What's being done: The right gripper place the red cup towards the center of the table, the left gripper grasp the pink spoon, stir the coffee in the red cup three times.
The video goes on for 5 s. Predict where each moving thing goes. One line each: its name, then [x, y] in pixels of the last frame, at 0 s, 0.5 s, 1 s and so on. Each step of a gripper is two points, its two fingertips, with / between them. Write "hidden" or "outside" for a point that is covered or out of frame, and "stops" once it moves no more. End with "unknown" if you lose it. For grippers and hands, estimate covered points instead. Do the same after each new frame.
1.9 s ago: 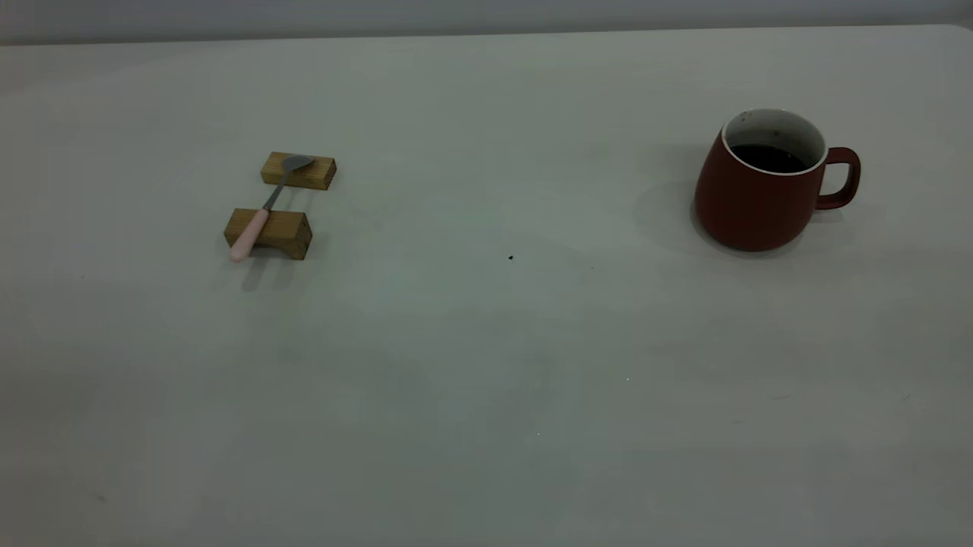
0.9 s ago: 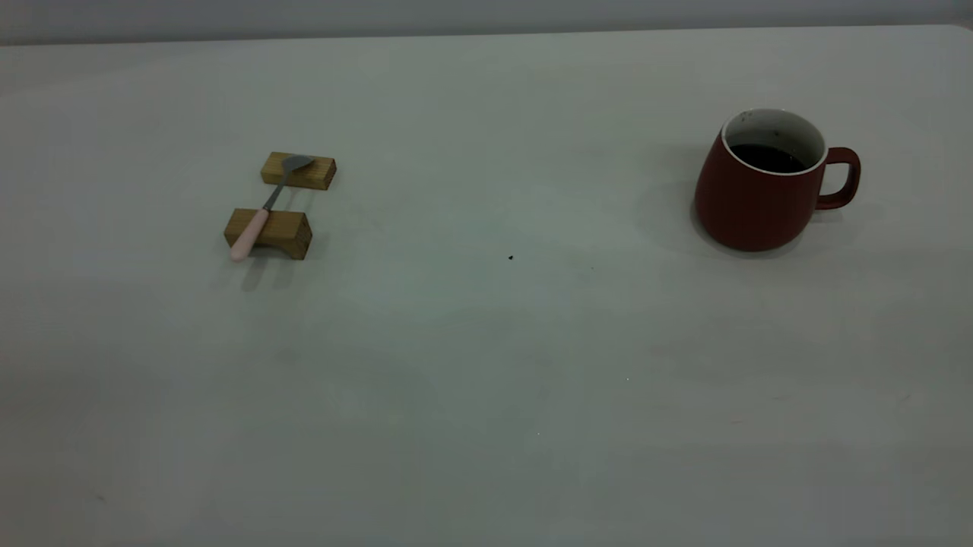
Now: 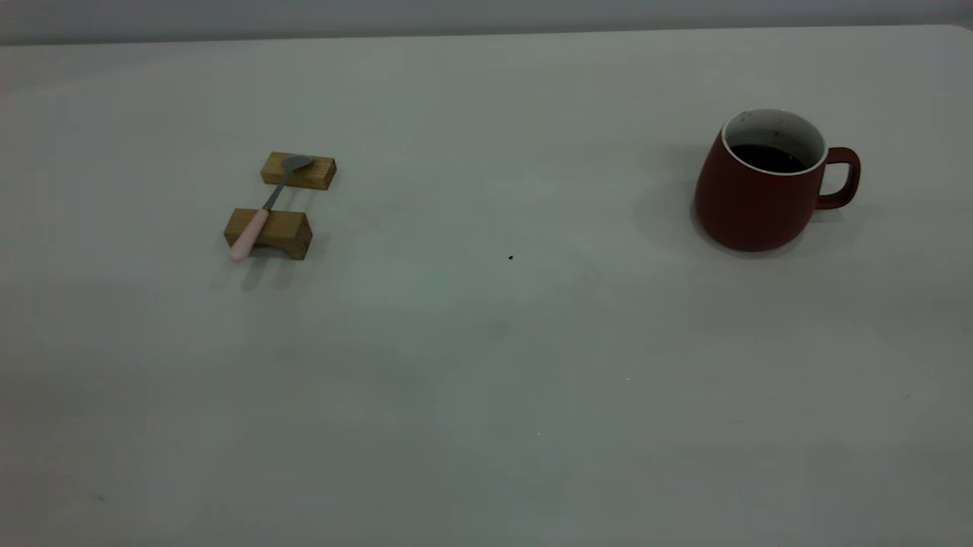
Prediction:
red cup: [768, 179] [768, 179] [768, 179] [768, 179] [768, 179] [768, 179] [713, 181] [602, 194] [530, 203] stops
robot's right gripper: outside outside [971, 86]/outside [889, 178]/[898, 130] [867, 182]/[867, 134] [847, 197]/[844, 150] [780, 200]/[778, 152] [652, 212]/[653, 163] [568, 210]/[584, 162] outside outside

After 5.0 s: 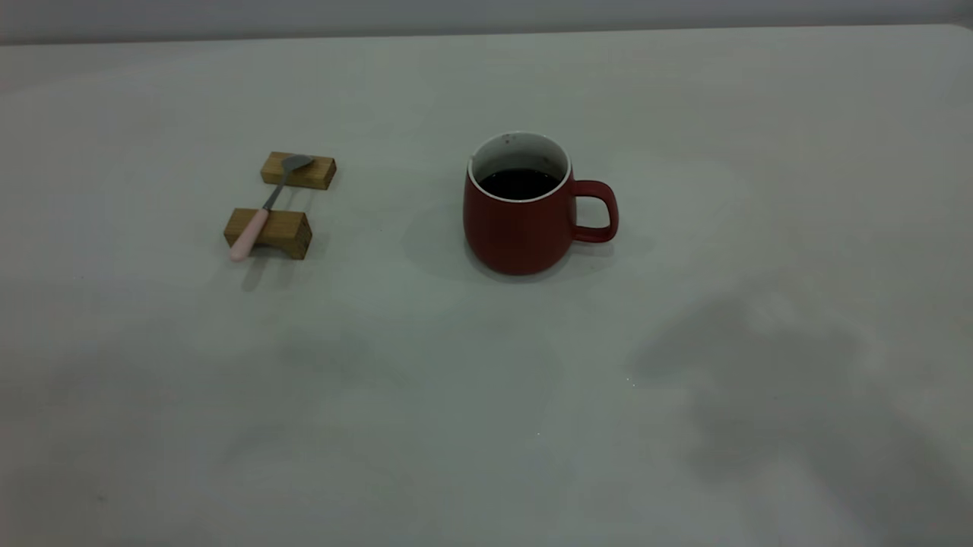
robot's left gripper: outside outside outside outside outside outside outside outside/[58, 60] [159, 190]/[238, 198] [195, 266]/[266, 274] [234, 265]/[260, 268]

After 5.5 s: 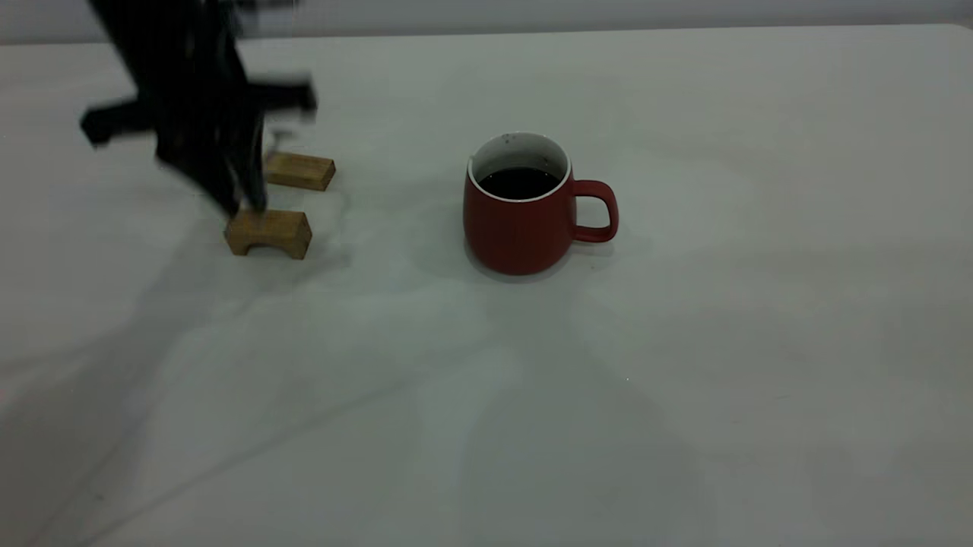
pink-handled spoon: [260, 172] [437, 59] [520, 70] [539, 122] [541, 137] [544, 151] [545, 162] [523, 159] [511, 160] [515, 166] [515, 174]
robot's left gripper: [241, 203]/[262, 200] outside outside [577, 81]/[579, 67] [591, 94]/[592, 80] [574, 98]/[577, 83] [572, 121]/[576, 107] [594, 104]/[598, 90] [568, 90]/[572, 74] [540, 125]/[546, 110] [560, 138]/[567, 123]

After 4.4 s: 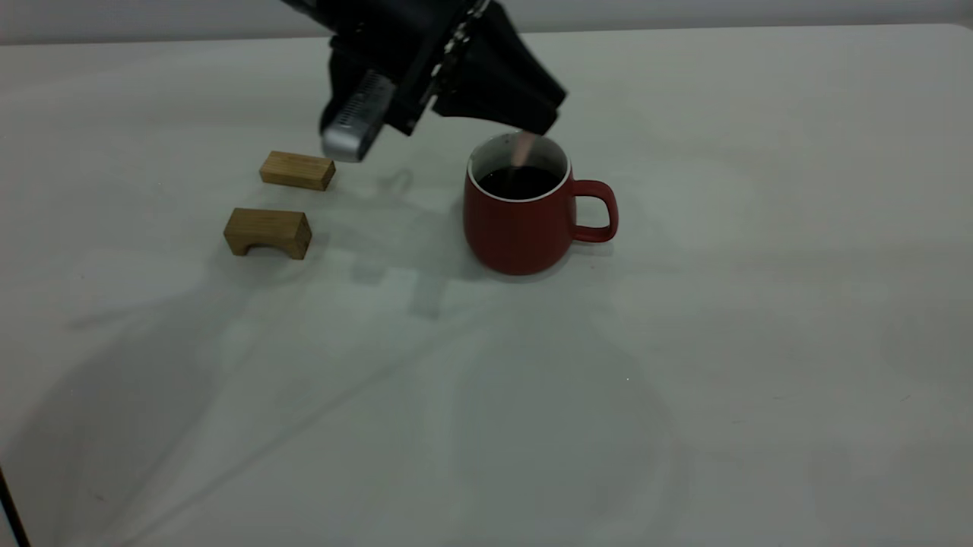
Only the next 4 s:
pink-handled spoon: [515, 164] [515, 172] [532, 171] [551, 170] stops
robot's left gripper: [551, 123]/[557, 108] [561, 138]/[567, 122] [559, 134]/[572, 103] outside outside outside outside outside outside

